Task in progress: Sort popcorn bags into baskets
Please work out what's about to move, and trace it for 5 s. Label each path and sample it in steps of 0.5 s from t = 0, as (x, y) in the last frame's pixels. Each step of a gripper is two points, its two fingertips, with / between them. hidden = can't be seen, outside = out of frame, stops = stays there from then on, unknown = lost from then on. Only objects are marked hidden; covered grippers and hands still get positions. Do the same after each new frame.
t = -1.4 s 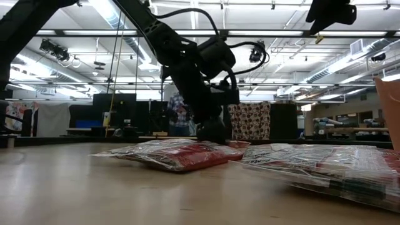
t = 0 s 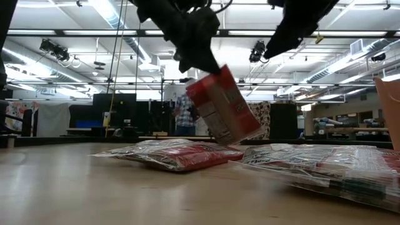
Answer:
red and white popcorn bag: (224, 106) (240, 80) (257, 54) (270, 34) hidden hidden hidden hidden hidden hidden hidden
robot's left gripper: (221, 73)/(221, 73) (229, 56)/(230, 56) (233, 46)/(235, 42) (213, 28)/(216, 17) (212, 27)/(215, 17) (212, 26)/(215, 16) (212, 26)/(215, 16) (200, 39)/(202, 30) (193, 53)/(194, 45) (176, 104)/(177, 98) (156, 100)/(157, 90)
robot's right gripper: (266, 50)/(264, 58) (239, 68)/(237, 74) (248, 66)/(248, 67) outside outside outside outside outside outside/(394, 5) outside (280, 26)/(280, 42)

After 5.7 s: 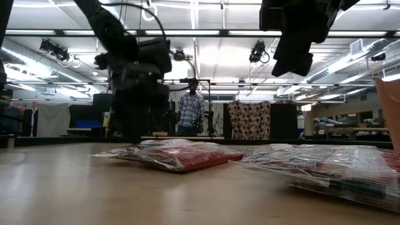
red and white popcorn bag: (180, 149) (180, 149) (182, 148) (186, 148) (186, 148) (196, 148) (198, 148) (219, 101) (240, 54) hidden hidden
red and white popcorn bag: (173, 157) (173, 157) (173, 157) (173, 157) (173, 157) (171, 159) (171, 159) (167, 161) (162, 162) stops
robot's left gripper: (139, 146)/(144, 138) (145, 151)/(157, 136) (167, 145)/(179, 133) (174, 139)/(181, 132) (164, 130)/(173, 113) (141, 149)/(150, 140) (143, 135)/(153, 121) (162, 99)/(172, 81) (188, 68)/(195, 41) stops
robot's right gripper: (276, 60)/(275, 75) (265, 59)/(264, 73) (254, 55)/(255, 69) (241, 74)/(241, 84) (225, 121)/(229, 127) (217, 143)/(221, 147) (217, 149)/(217, 149) (219, 100)/(219, 100) (247, 24)/(247, 24) outside outside

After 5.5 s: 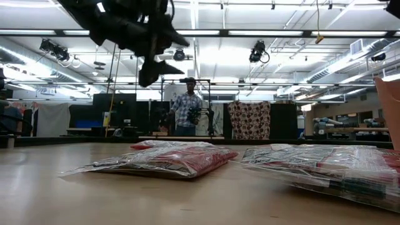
red and white popcorn bag: (173, 146) (173, 146) (173, 146) (173, 146) (173, 146) (176, 144) (188, 138) (200, 132) (212, 129) (225, 126) (228, 125)
robot's left gripper: (184, 74)/(190, 48) (150, 115)/(162, 100) (149, 122)/(159, 115) (157, 131)/(162, 127) (158, 143)/(159, 139) (154, 150)/(152, 149) (149, 133)/(149, 133) (161, 117)/(161, 117) (177, 109)/(177, 109) (192, 103)/(192, 103) (204, 98)/(204, 98)
robot's right gripper: outside outside (295, 23)/(294, 34) (270, 31)/(270, 42) (259, 46)/(260, 58) (256, 43)/(257, 55) (252, 55)/(254, 65) (238, 72)/(240, 81) (241, 74)/(240, 85) (242, 94)/(236, 102) (236, 98)/(228, 106)

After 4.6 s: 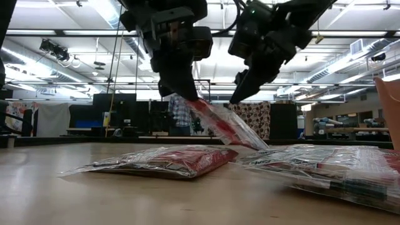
red and white popcorn bag: (227, 125) (229, 125) (231, 126) (232, 126) (234, 127) (241, 124) hidden hidden hidden hidden hidden
red and white popcorn bag: (161, 162) (161, 162) (161, 162) (161, 162) (161, 162) (154, 162) (150, 162) stops
robot's left gripper: (196, 101)/(196, 101) (205, 96)/(205, 96) (202, 100)/(202, 100) (202, 101)/(202, 101) (202, 100)/(202, 100) (199, 99)/(200, 97) (181, 71)/(181, 66) (194, 65)/(194, 60) (189, 67)/(189, 56) (186, 67)/(184, 56) (173, 76)/(170, 66)
robot's right gripper: (238, 94)/(232, 102) (238, 94)/(229, 102) (250, 38)/(240, 47) (241, 92)/(231, 100) (244, 113)/(233, 121) (249, 116)/(248, 117) (293, 37)/(291, 39) outside outside outside outside

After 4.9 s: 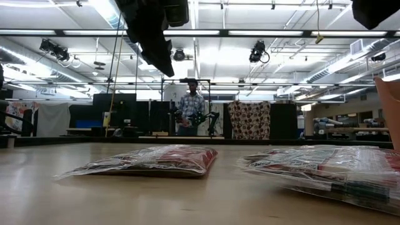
red and white popcorn bag: (150, 162) (150, 162) (150, 162) (150, 162) (150, 162) (150, 162) (150, 162) (150, 162) (150, 162) (150, 162) (163, 159)
robot's left gripper: (172, 76)/(170, 66) (174, 75)/(170, 66) (173, 76)/(170, 66) (174, 76)/(170, 67) (169, 72)/(160, 60) (166, 111)/(168, 99) (152, 110)/(154, 95) (149, 137)/(157, 129) (102, 161)/(108, 155) (117, 165)/(130, 156) (145, 157)/(170, 141)
robot's right gripper: outside outside outside outside outside outside (325, 49)/(316, 56) (313, 90)/(300, 97) (306, 89)/(293, 97) (259, 92)/(246, 97) (249, 154)/(237, 155)

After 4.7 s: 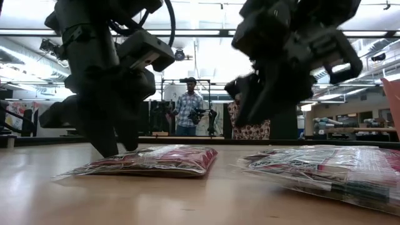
red and white popcorn bag: (150, 162) (172, 157) (182, 156) (205, 129) (224, 90) (248, 50) (255, 33) (259, 35) (259, 37) (257, 46) (260, 58)
robot's left gripper: (123, 164)/(140, 154) (162, 158)/(188, 138) (172, 154)/(183, 146) (190, 126)/(191, 125) (213, 77)/(214, 76) (236, 46)/(237, 45) (238, 38)/(238, 37) (239, 37)/(239, 36) (238, 39)/(238, 39) (237, 40)/(238, 39) (232, 46)/(238, 40)
robot's right gripper: (253, 122)/(240, 125) (242, 159)/(231, 158) (240, 158)/(230, 157) (261, 96)/(250, 100) (276, 51)/(266, 57) (282, 15)/(279, 38) (269, 1)/(268, 27) (263, 5)/(267, 27) (255, 7)/(259, 31) (252, 28)/(255, 42) (264, 41)/(265, 46)

